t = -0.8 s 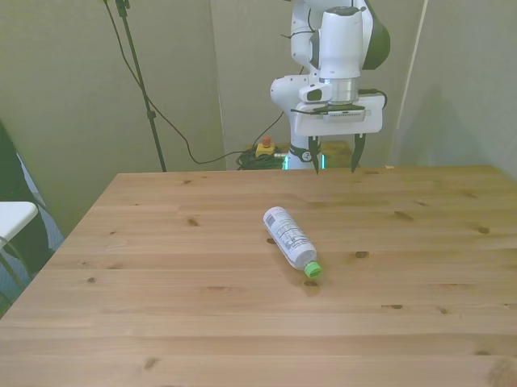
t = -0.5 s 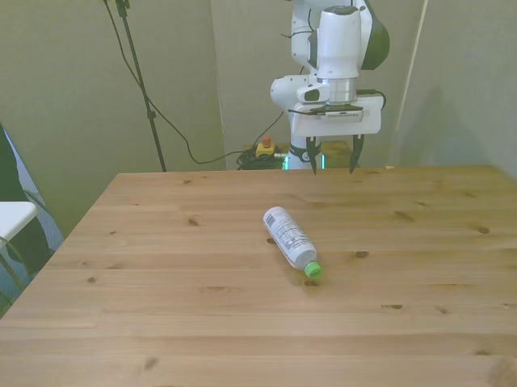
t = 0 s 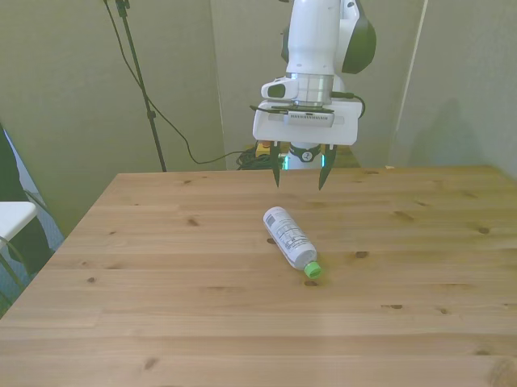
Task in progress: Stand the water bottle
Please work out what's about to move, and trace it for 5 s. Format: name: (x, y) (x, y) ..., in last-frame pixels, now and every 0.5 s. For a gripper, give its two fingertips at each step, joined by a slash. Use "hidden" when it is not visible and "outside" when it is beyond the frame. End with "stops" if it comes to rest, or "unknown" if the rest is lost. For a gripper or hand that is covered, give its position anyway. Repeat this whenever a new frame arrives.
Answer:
white water bottle with green cap: (291, 240) (291, 240) (291, 240) (291, 240) (291, 240) (291, 240) (291, 240) (295, 241) (295, 237) (275, 233) (261, 242)
gripper: (280, 182)/(318, 185) (289, 210)/(331, 212) (301, 240)/(343, 239) (294, 264)/(334, 263) (291, 275)/(331, 274) (292, 275)/(331, 273) (293, 274)/(321, 273) (297, 276)/(311, 276) (298, 269)/(311, 271) (258, 231)/(271, 237) (251, 224)/(262, 232)

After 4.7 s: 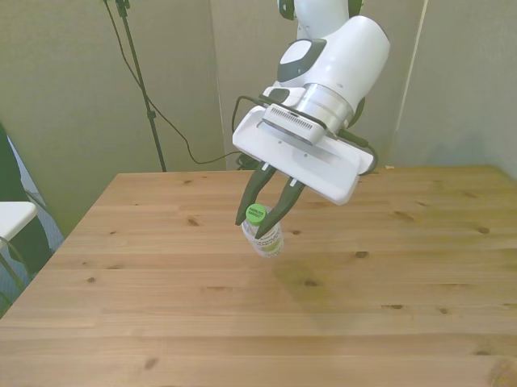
white water bottle with green cap: (263, 232) (259, 248) (256, 263) (254, 277) (255, 283) stops
gripper: (243, 223)/(255, 230) (252, 233)/(262, 243) (239, 232)/(247, 242) (238, 245)/(245, 256) (241, 254)/(248, 265) (238, 251)/(249, 269) (236, 241)/(257, 273) (246, 213)/(277, 246) (280, 208)/(323, 231) (303, 204)/(347, 218) (325, 199)/(367, 200)

